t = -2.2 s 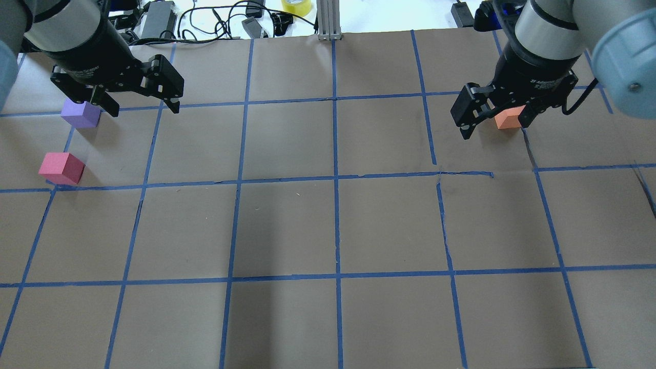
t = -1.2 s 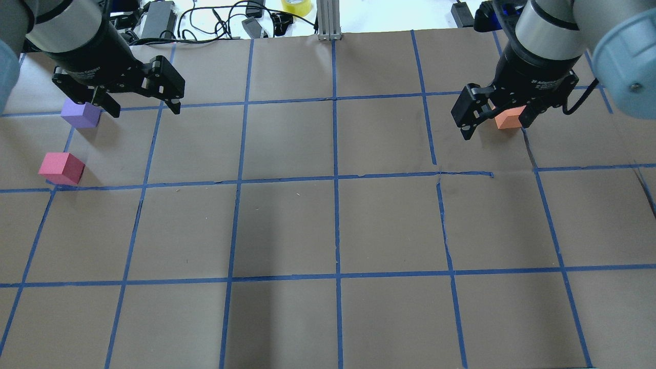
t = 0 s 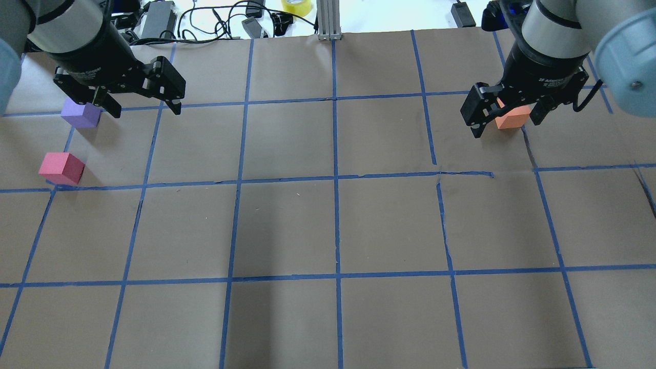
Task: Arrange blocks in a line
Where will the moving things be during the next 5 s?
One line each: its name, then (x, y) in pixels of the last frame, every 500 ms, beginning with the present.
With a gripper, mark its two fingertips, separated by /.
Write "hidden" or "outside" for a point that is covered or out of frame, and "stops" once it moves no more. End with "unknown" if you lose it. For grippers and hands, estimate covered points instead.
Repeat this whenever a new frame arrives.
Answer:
orange block: (510, 113) (510, 113) (510, 113) (510, 113) (510, 113) (510, 113) (510, 113) (511, 112) (511, 102) (480, 85) (402, 95)
robot's right gripper: (478, 132)/(532, 121) (499, 129)/(552, 120) (513, 108)/(559, 99) (515, 107)/(555, 100) (508, 103)/(544, 95) (503, 106)/(537, 98) (500, 109)/(533, 101) (498, 109)/(530, 102) (505, 102)/(526, 98) (471, 77)/(494, 73) (383, 89)/(406, 86)

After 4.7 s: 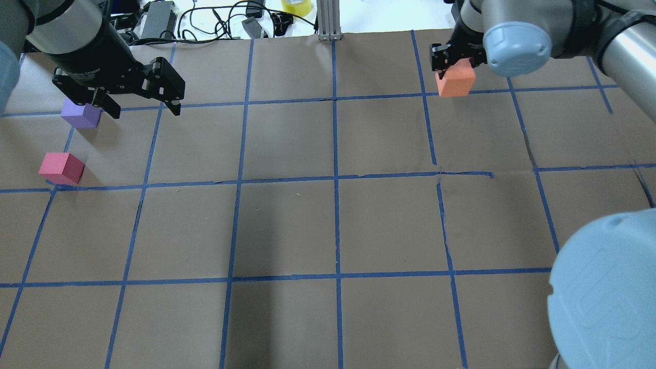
orange block: (455, 79) (370, 104) (342, 121) (322, 138) stops
robot's left gripper: (122, 114)/(177, 110) (122, 114)/(176, 110) (122, 114)/(176, 110) (121, 114)/(176, 110) (121, 114)/(176, 111) (122, 113)/(177, 109) (140, 96)/(190, 93) (185, 92)/(226, 90) (243, 86)/(279, 85) (291, 105)/(326, 103) (302, 121)/(336, 120)
robot's right gripper: (440, 75)/(463, 72) (357, 101)/(379, 98) (322, 125)/(343, 124) (314, 135)/(334, 134) (310, 135)/(334, 134) (303, 123)/(339, 122) (318, 99)/(359, 95) (382, 93)/(428, 87) (457, 101)/(507, 92) (471, 119)/(524, 110) (475, 131)/(532, 128)

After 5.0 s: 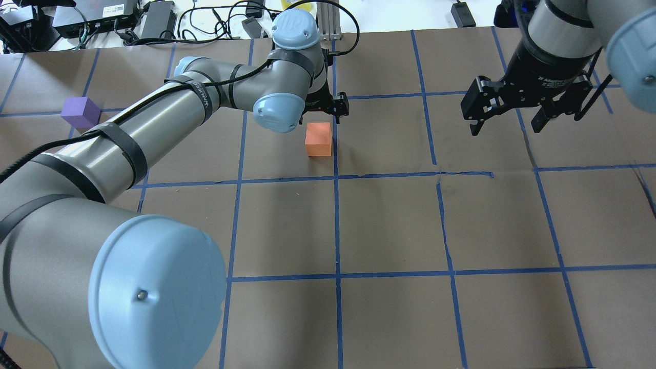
orange block: (319, 139) (319, 139) (319, 139) (294, 128) (249, 109) (162, 99) (98, 110) (68, 121) (64, 127) (67, 130) (71, 132)
robot's left gripper: (302, 120)/(336, 119) (302, 129)/(335, 129) (307, 135)/(329, 135) (298, 122)/(316, 122) (218, 98)/(235, 96) (140, 94)/(158, 93) (90, 105)/(109, 105) (58, 120)/(76, 120) (56, 124)/(74, 124) (64, 126)/(81, 126) (67, 128)/(84, 129)
robot's right gripper: (475, 130)/(532, 128) (467, 134)/(525, 131) (467, 137)/(524, 133) (475, 138)/(533, 131) (478, 137)/(536, 130) (469, 138)/(526, 132) (469, 143)/(526, 137) (470, 144)/(527, 138) (470, 147)/(526, 141) stops

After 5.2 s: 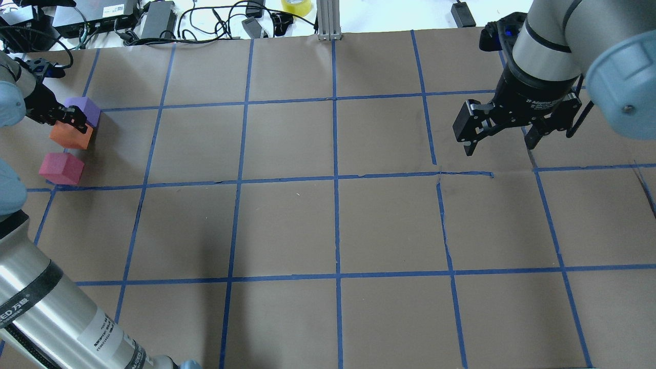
robot's left gripper: (69, 129)/(85, 130) (72, 131)/(88, 132) (72, 131)/(89, 132) (71, 131)/(88, 131) (70, 131)/(87, 132) (70, 129)/(87, 131) (61, 128)/(91, 130) (48, 117)/(80, 120) (12, 95)/(49, 98) outside/(9, 95) outside/(3, 111)
robot's right gripper: (470, 151)/(526, 145) (470, 151)/(526, 145) (470, 150)/(525, 145) (469, 150)/(525, 144) (469, 150)/(525, 144) (469, 150)/(524, 144) (469, 149)/(524, 143) (469, 149)/(525, 143) (469, 146)/(525, 140) (468, 129)/(523, 123) (466, 129)/(522, 123)

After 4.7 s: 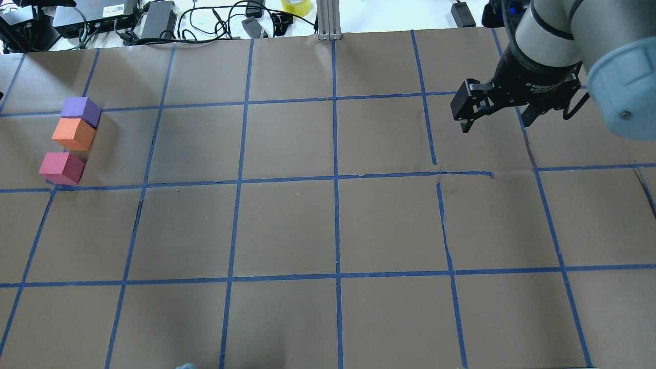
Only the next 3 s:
robot's left gripper: outside/(1, 100) outside/(16, 112) (71, 102)/(123, 95) (130, 98)/(183, 92) (134, 105)/(187, 99) (140, 101)/(193, 95) (139, 98)/(192, 94)

